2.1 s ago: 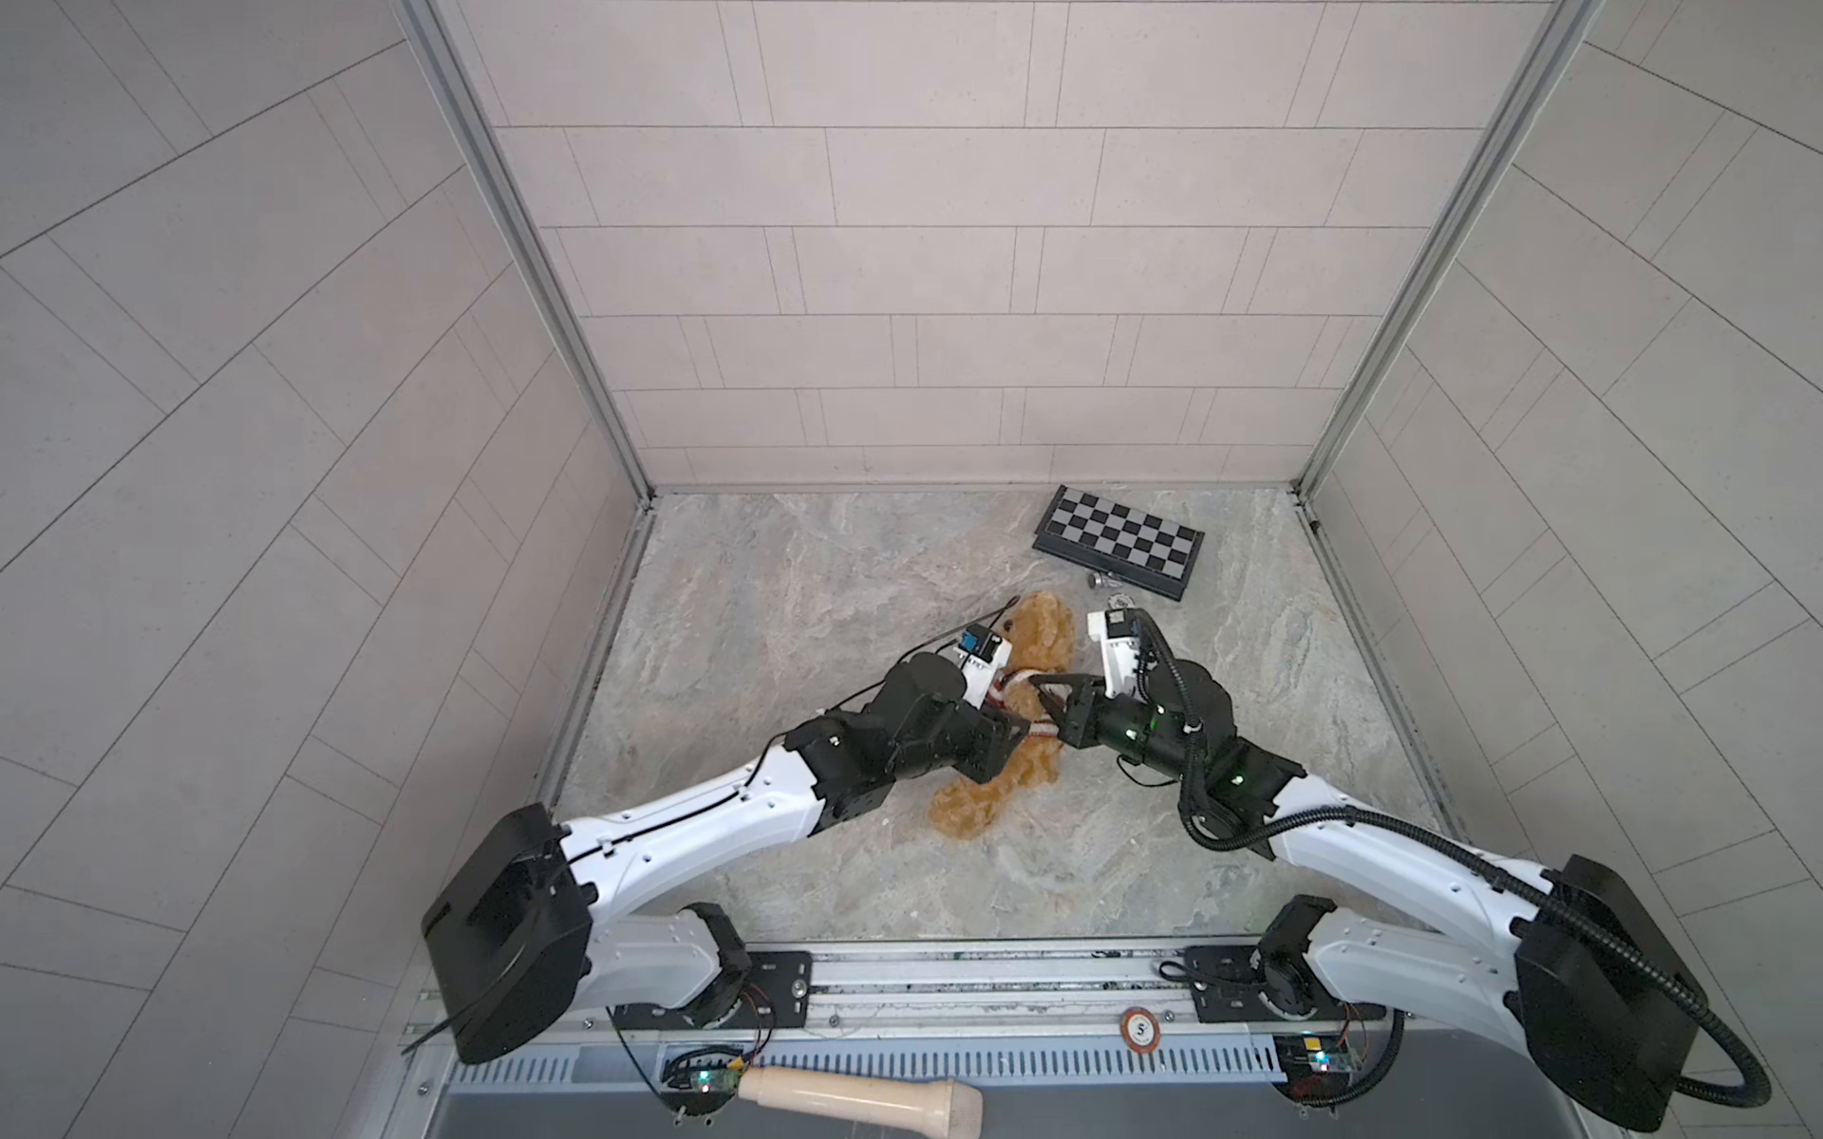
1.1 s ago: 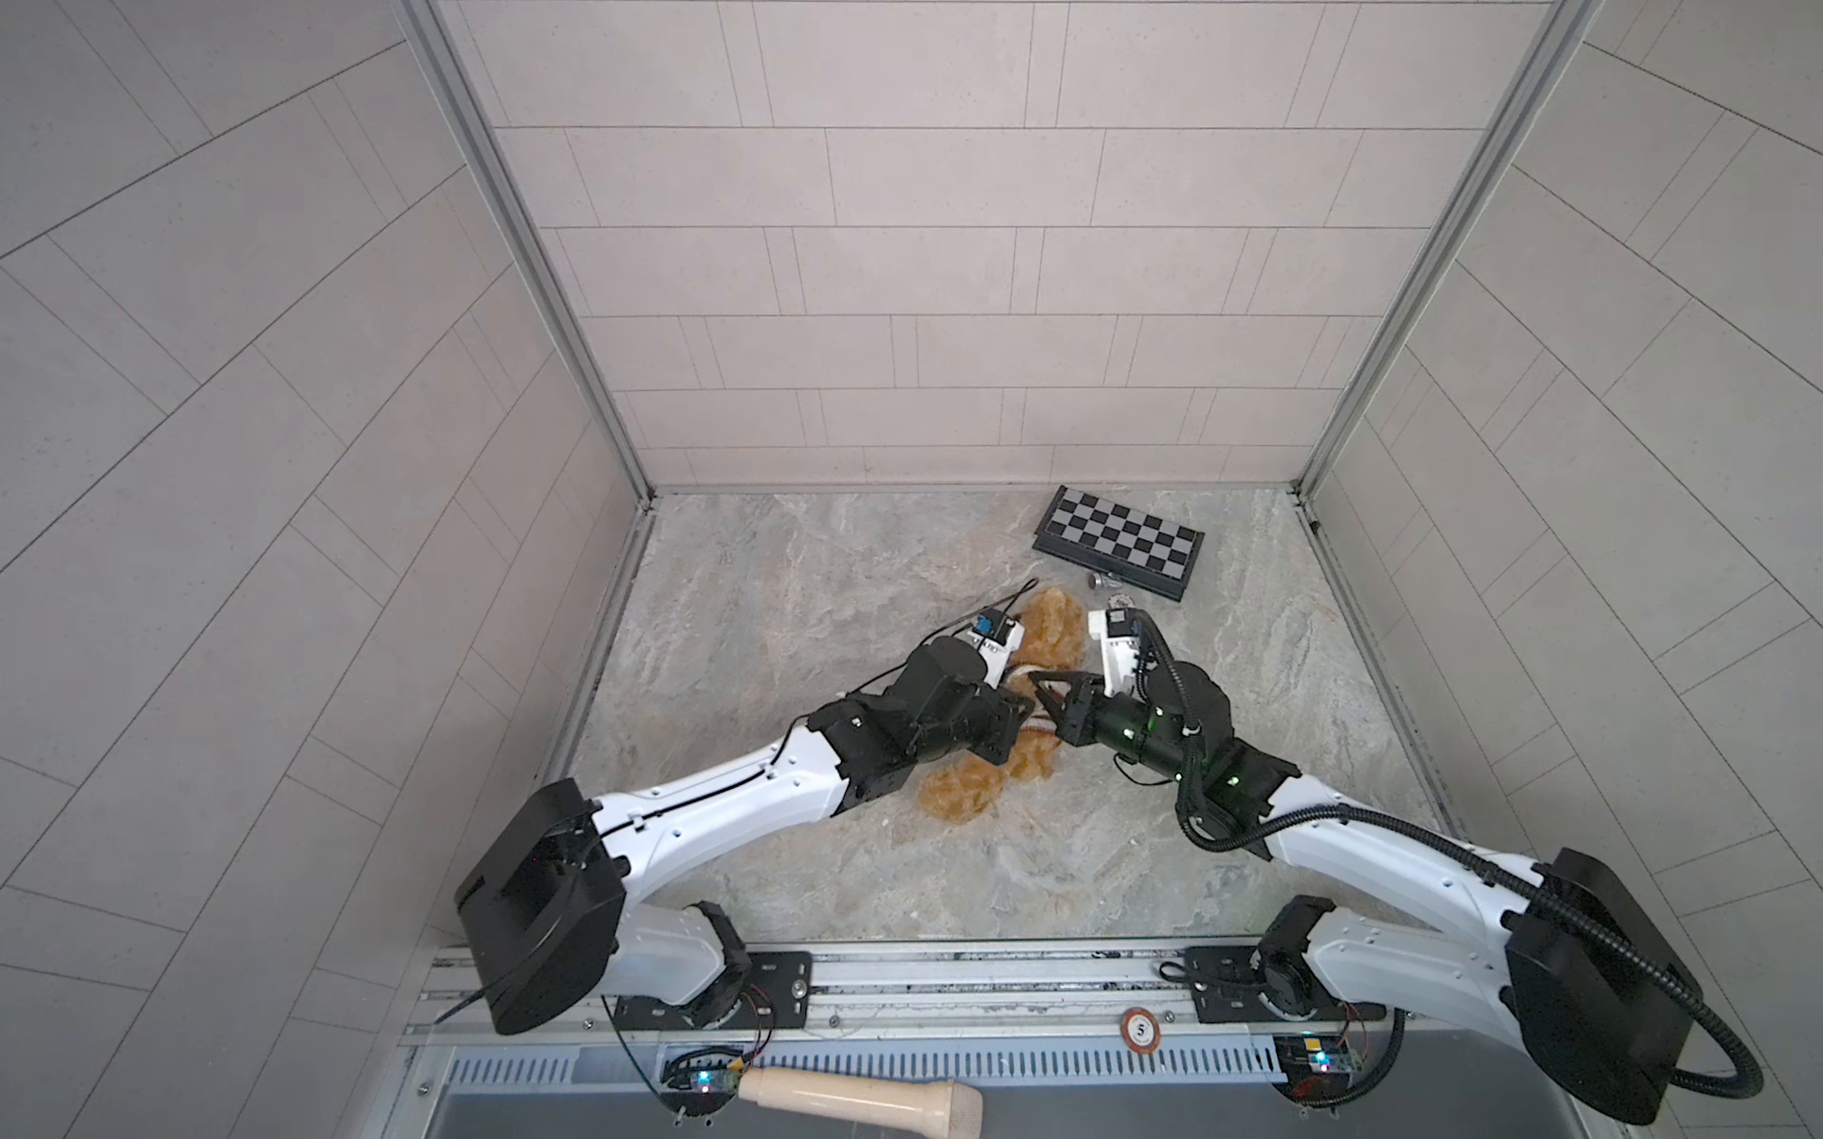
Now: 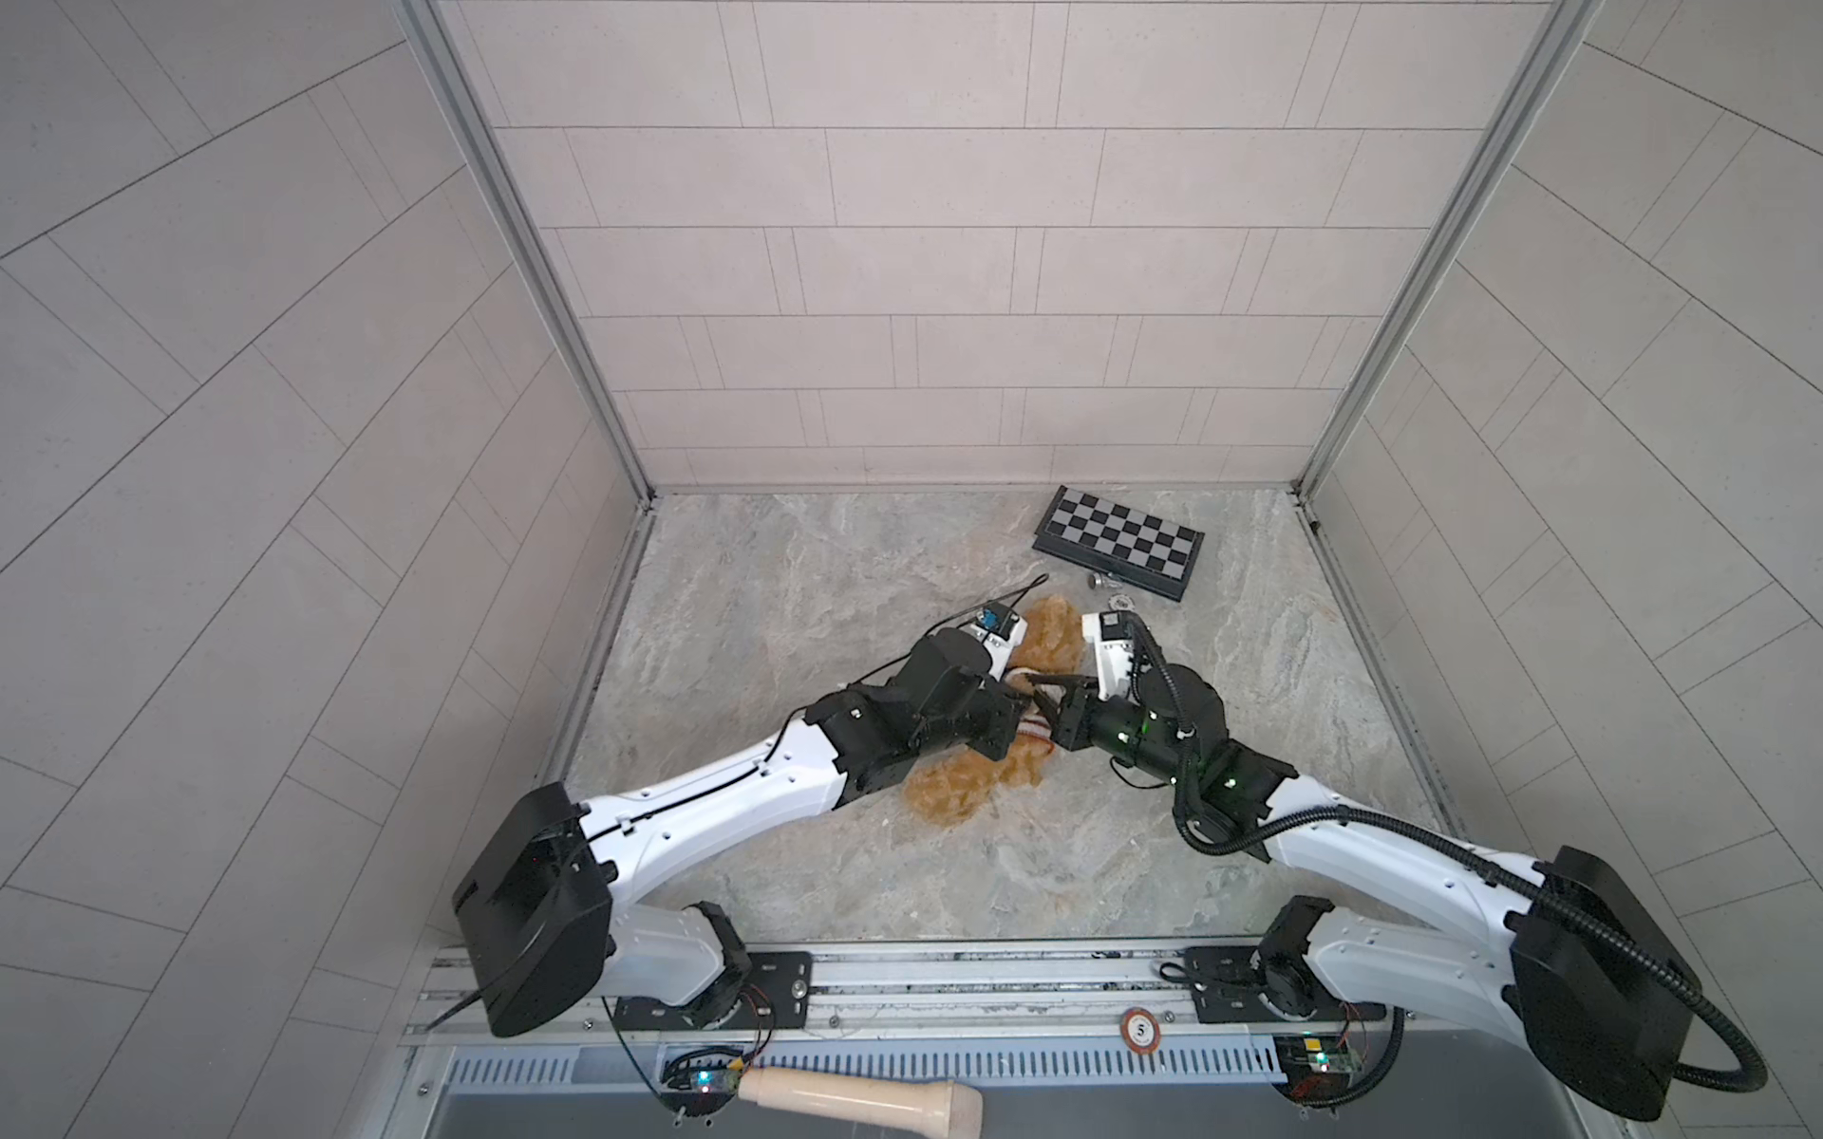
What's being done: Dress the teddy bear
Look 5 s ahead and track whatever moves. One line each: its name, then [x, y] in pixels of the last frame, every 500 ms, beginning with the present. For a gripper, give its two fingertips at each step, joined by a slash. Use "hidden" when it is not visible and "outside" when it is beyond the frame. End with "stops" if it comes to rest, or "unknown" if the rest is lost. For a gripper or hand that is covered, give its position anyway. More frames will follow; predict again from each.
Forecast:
brown teddy bear: [1000, 709] [1003, 709] [976, 693] [970, 686] [969, 685] [971, 683] [974, 683] [982, 681] [983, 678] [999, 694] [1000, 697]
red and white striped sweater: [1017, 706] [1017, 703] [999, 685] [993, 677] [990, 673] [987, 669] [987, 669] [991, 669] [989, 667] [996, 682] [997, 686]
left gripper: [1025, 698]/[1023, 709] [1028, 698]/[1025, 709] [995, 664]/[992, 676] [987, 654]/[985, 665] [990, 651]/[987, 663] [985, 647]/[982, 659] [980, 642]/[978, 653] [990, 635]/[988, 647] [991, 635]/[988, 646] [994, 656]/[991, 668] [994, 663]/[991, 672]

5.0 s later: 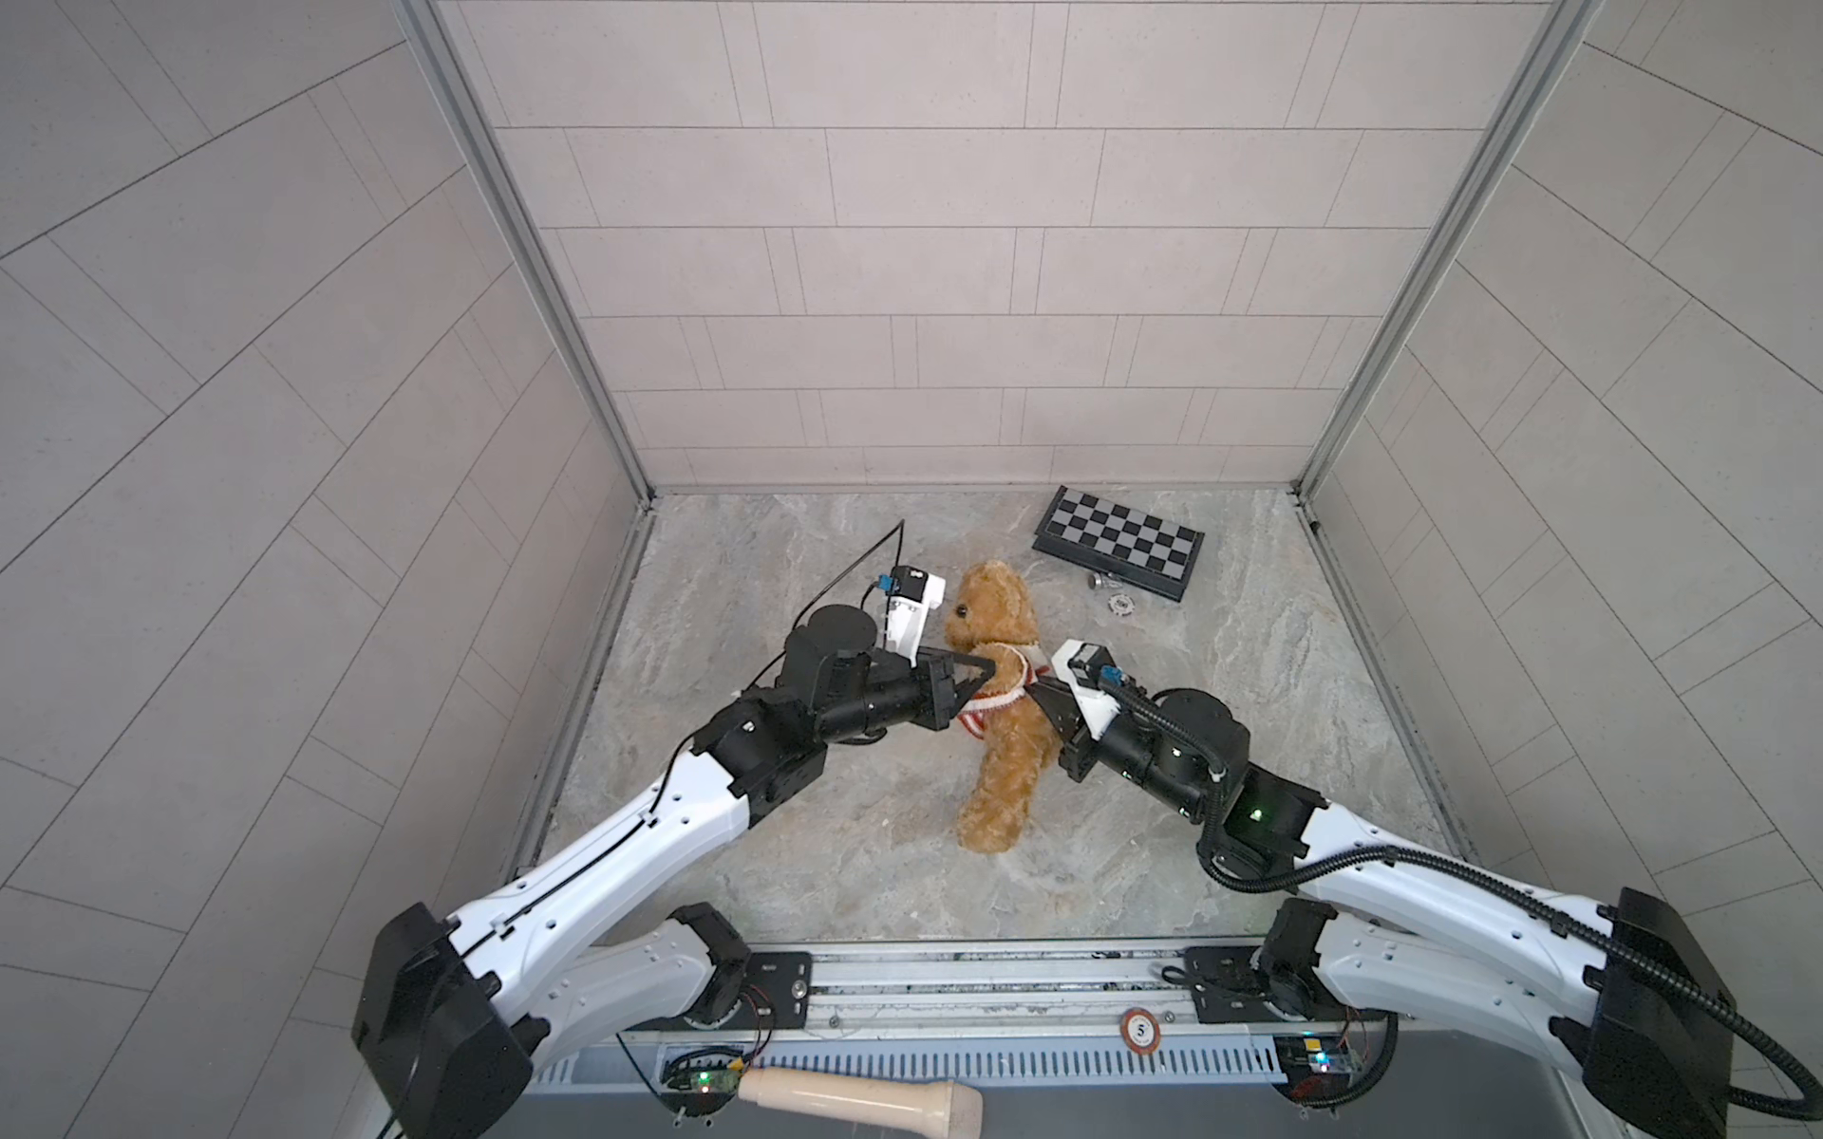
brown teddy bear: [1000, 698] [992, 700] [978, 698] [985, 702] [995, 711] [983, 708] [967, 700] [962, 698] [958, 707] [949, 738] [943, 738]
red and white striped sweater: [997, 686] [992, 686] [984, 683] [989, 688] [997, 695] [994, 695] [985, 690] [977, 685] [973, 694] [968, 732] [963, 732]
left gripper: [994, 663]/[991, 672] [994, 661]/[991, 669] [991, 659]/[988, 671] [990, 667]/[987, 677] [987, 677]/[984, 686] [983, 671]/[980, 679] [977, 660]/[974, 669] [971, 658]/[968, 669] [967, 664]/[965, 675] [963, 695]/[960, 706] [968, 700]/[966, 709]
right gripper: [1034, 672]/[1025, 683] [1039, 672]/[1030, 683] [1032, 674]/[1025, 685] [1039, 678]/[1034, 686] [1056, 687]/[1050, 696] [1035, 709]/[1030, 718] [1014, 714]/[1005, 726] [1020, 684]/[1003, 706] [1004, 670]/[991, 692] [997, 689]/[988, 706] [997, 703]/[991, 715]

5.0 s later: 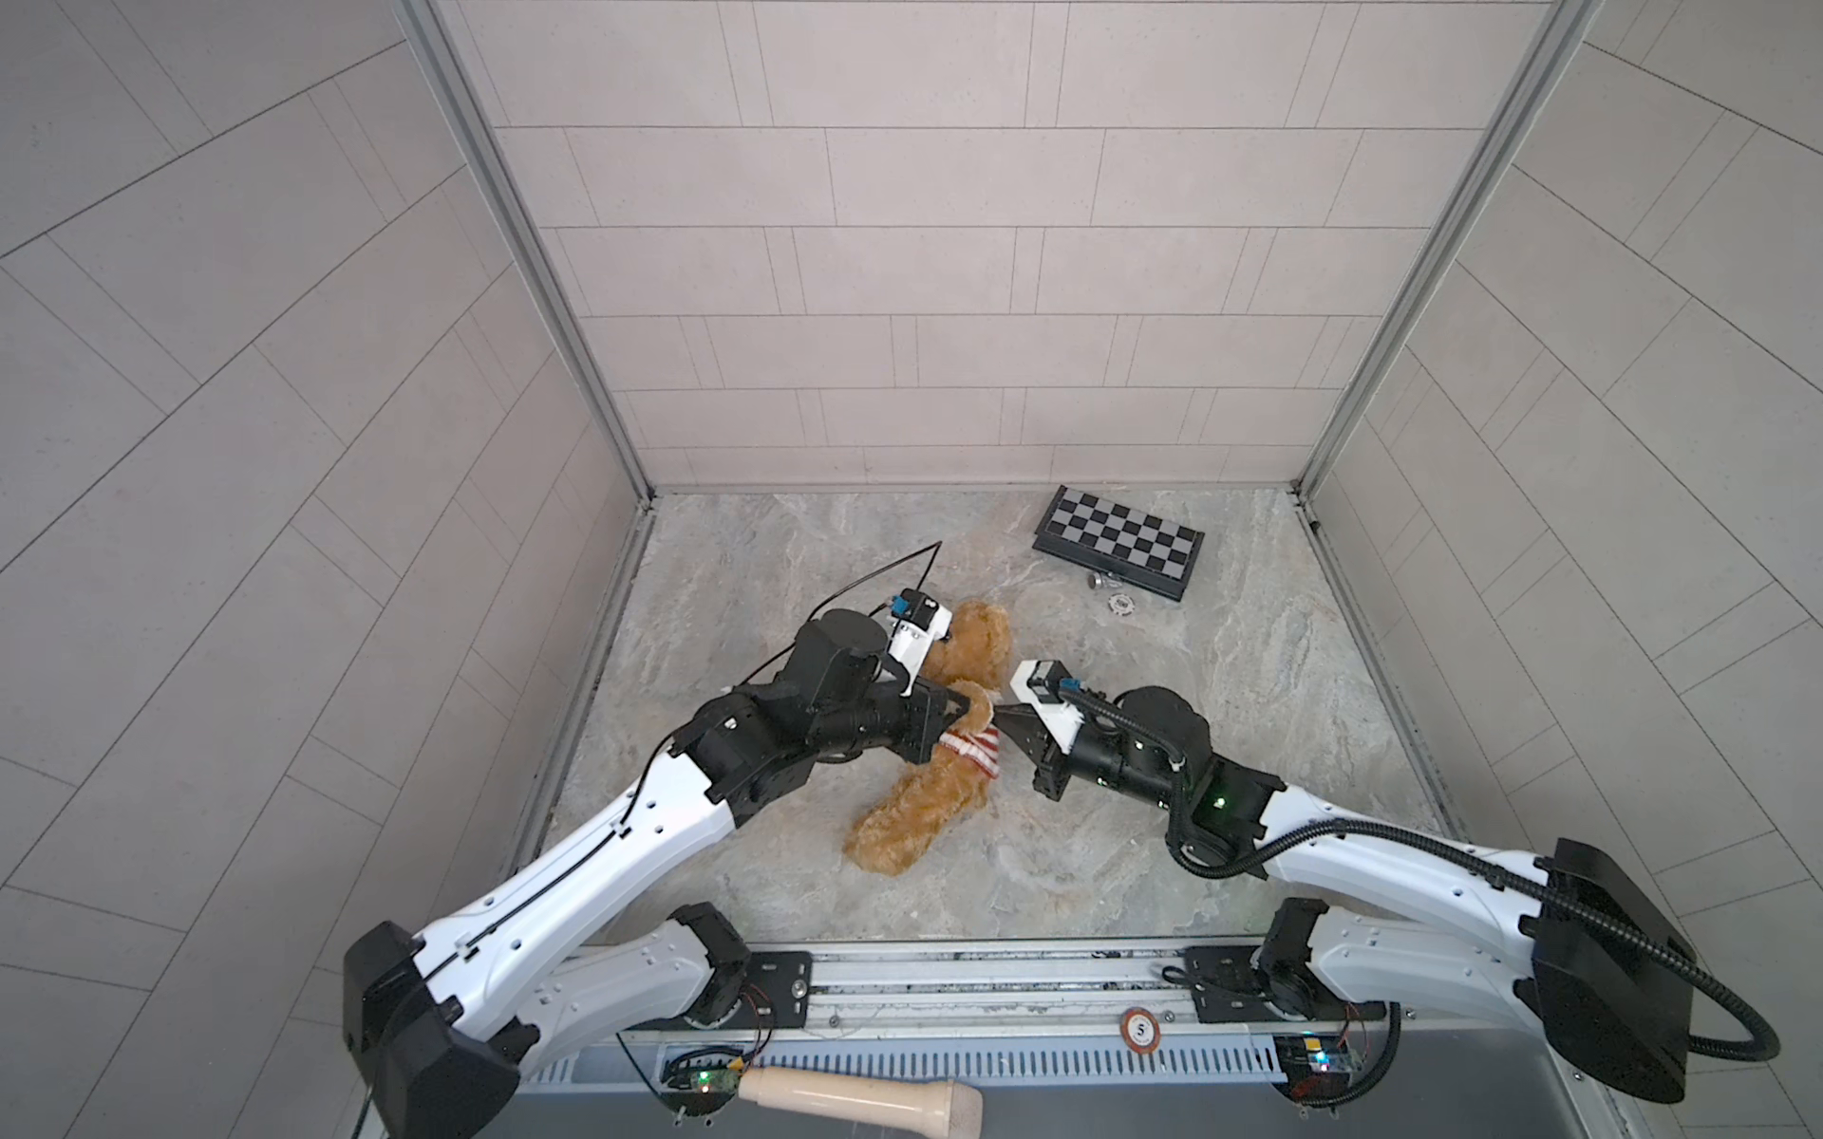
brown teddy bear: [943, 738] [949, 735] [943, 732] [969, 748] [989, 750] [998, 749] [1000, 750] [1002, 751] [1003, 752] [1023, 786] [1034, 780]
red and white striped sweater: [963, 732] [968, 729] [963, 723] [986, 738] [999, 744] [1004, 743] [1008, 743] [1012, 743] [1014, 743] [1023, 766] [1028, 760]
left gripper: [968, 700]/[966, 709] [968, 700]/[966, 709] [949, 689]/[946, 701] [1003, 727]/[998, 741] [1035, 712]/[1029, 726] [1034, 700]/[1028, 714] [1027, 712]/[1022, 726] [1021, 724]/[1015, 739] [1011, 735]/[1006, 749] [1011, 772]/[1006, 783] [1051, 811]/[1042, 823]
right gripper: [997, 703]/[991, 715] [1008, 692]/[1003, 700] [1031, 686]/[1023, 703] [1079, 662]/[1056, 682] [1098, 658]/[1068, 676] [1091, 673]/[1065, 689] [1083, 697]/[1064, 711] [1076, 720]/[1063, 733] [1074, 735]/[1065, 743] [1091, 732]/[1082, 743] [1091, 729]/[1082, 740]

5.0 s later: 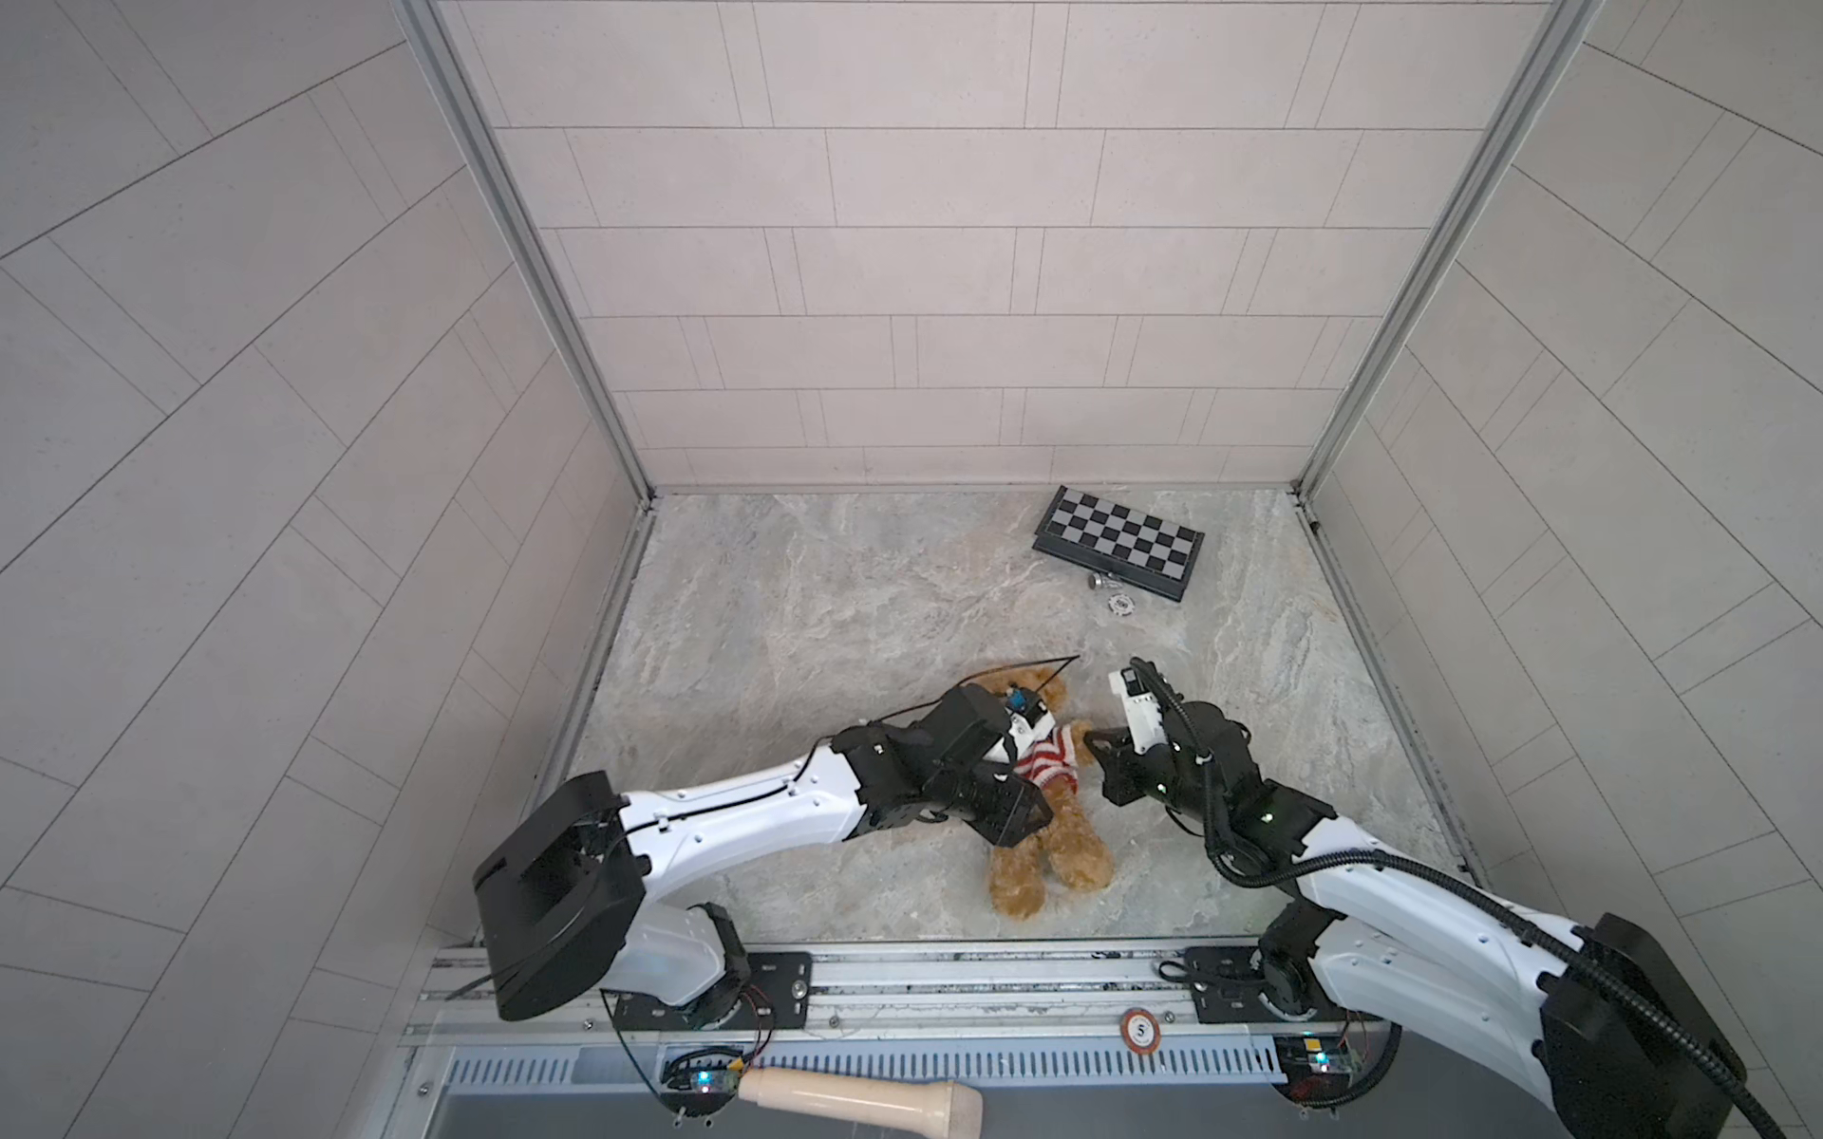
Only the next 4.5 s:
brown teddy bear: [1034, 780] [1029, 774] [1031, 772] [1011, 731] [994, 718] stops
red and white striped sweater: [1028, 760] [1026, 765] [1028, 761] [1005, 724] [991, 712] stops
left gripper: [1051, 812]/[1043, 823] [995, 748]/[990, 759] [985, 756]/[981, 767] [958, 714]/[955, 730] [946, 698]/[943, 715] [869, 652]/[880, 712] [695, 675]/[701, 735] [695, 662]/[733, 693] [695, 649]/[764, 651] [695, 641]/[783, 626]
right gripper: [1091, 729]/[1082, 740] [1093, 730]/[1085, 739] [1091, 734]/[1085, 747] [1075, 703]/[1067, 715] [1062, 706]/[1057, 718] [1099, 658]/[1105, 720] [1205, 632]/[1191, 683] [1196, 634]/[1225, 669] [1187, 637]/[1259, 655] [1182, 638]/[1279, 646]

